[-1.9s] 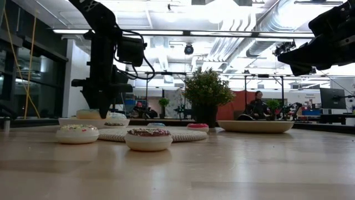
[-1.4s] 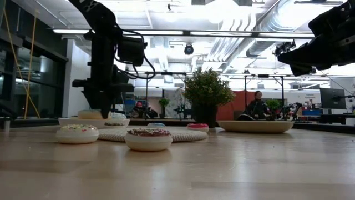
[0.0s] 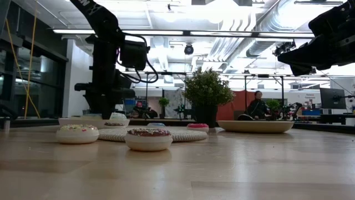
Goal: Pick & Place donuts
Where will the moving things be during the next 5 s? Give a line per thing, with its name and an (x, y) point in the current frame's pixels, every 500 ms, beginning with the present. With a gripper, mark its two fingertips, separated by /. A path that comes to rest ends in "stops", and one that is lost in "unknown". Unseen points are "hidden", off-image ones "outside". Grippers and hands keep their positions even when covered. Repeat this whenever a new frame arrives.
robot's left gripper: (99, 121)/(105, 123) (97, 120)/(108, 124) (99, 117)/(110, 121) (103, 112)/(113, 116) (110, 95)/(117, 95) (99, 69)/(99, 61) (53, 57)/(29, 38) (62, 97)/(36, 89) (81, 111)/(60, 113) (88, 108)/(61, 112) (93, 112)/(69, 117)

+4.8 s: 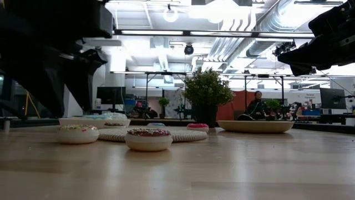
white donut with sprinkles: (78, 134) (79, 134) (81, 134) (82, 134) (84, 134) (85, 134) (93, 119) (150, 76) (195, 75) (223, 88) (230, 100)
robot's left gripper: (91, 110)/(64, 115) (91, 123)/(63, 128) (91, 129)/(60, 135) (94, 134)/(66, 141) (95, 134)/(70, 140) (95, 134)/(75, 139) (99, 126)/(83, 129) (150, 80)/(147, 76) (200, 69)/(203, 68) (220, 88)/(224, 90) (230, 101)/(235, 102)

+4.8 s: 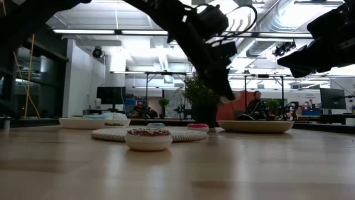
white donut with sprinkles: (230, 97) (231, 104) (233, 112) (235, 117) hidden hidden hidden hidden hidden hidden hidden
robot's left gripper: (228, 96)/(232, 97) (228, 108)/(234, 110) (233, 113)/(239, 115) (230, 119)/(236, 122) (230, 118)/(238, 121) (226, 104)/(235, 107) (214, 65)/(219, 64) (190, 43)/(190, 43) (169, 35)/(169, 35) (129, 26)/(129, 25) (95, 16)/(95, 16)

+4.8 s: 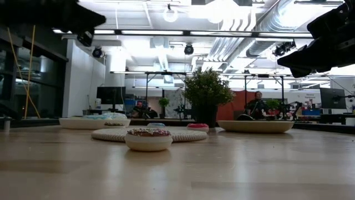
robot's left gripper: (106, 20)/(106, 20) (82, 6)/(82, 6) (83, 0)/(83, 0) (85, 20)/(85, 20) (85, 43)/(85, 43) (82, 46)/(82, 46) (82, 44)/(82, 44) stops
robot's right gripper: (279, 62)/(278, 63) (279, 63)/(278, 63) (279, 63)/(278, 63) (279, 63)/(278, 63) (279, 63)/(278, 63) (279, 63)/(278, 63) (279, 63)/(278, 63) (279, 63)/(278, 63) (279, 63)/(278, 63) (279, 60)/(279, 60) (270, 47)/(269, 48)

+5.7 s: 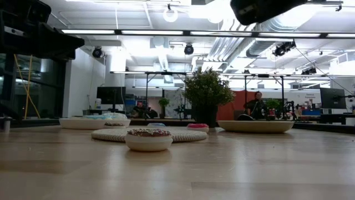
robot's right gripper: (258, 20)/(256, 20) (217, 25)/(217, 27) (194, 36)/(198, 48) (173, 62)/(192, 87) (167, 81)/(172, 90) (162, 104)/(164, 107) (154, 128)/(159, 124) (143, 128)/(151, 127) (135, 144)/(146, 139) (145, 149)/(153, 141) (145, 154)/(152, 145)

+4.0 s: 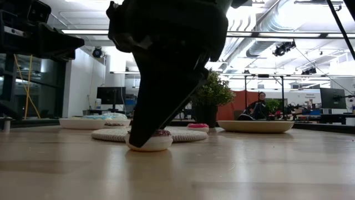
chocolate donut with sprinkles: (149, 139) (149, 139) (149, 139) (148, 138) (147, 120) (163, 90) (204, 70) (250, 80) (259, 90) (250, 103) (240, 117)
robot's right gripper: (135, 144)/(146, 139) (145, 149)/(153, 141) (145, 154)/(152, 145) (145, 152)/(151, 146) (145, 141)/(150, 138) (159, 79)/(161, 88) (203, 62)/(204, 69) (252, 84)/(254, 89) (255, 94)/(260, 97) (241, 110)/(249, 111) (235, 120)/(243, 121)

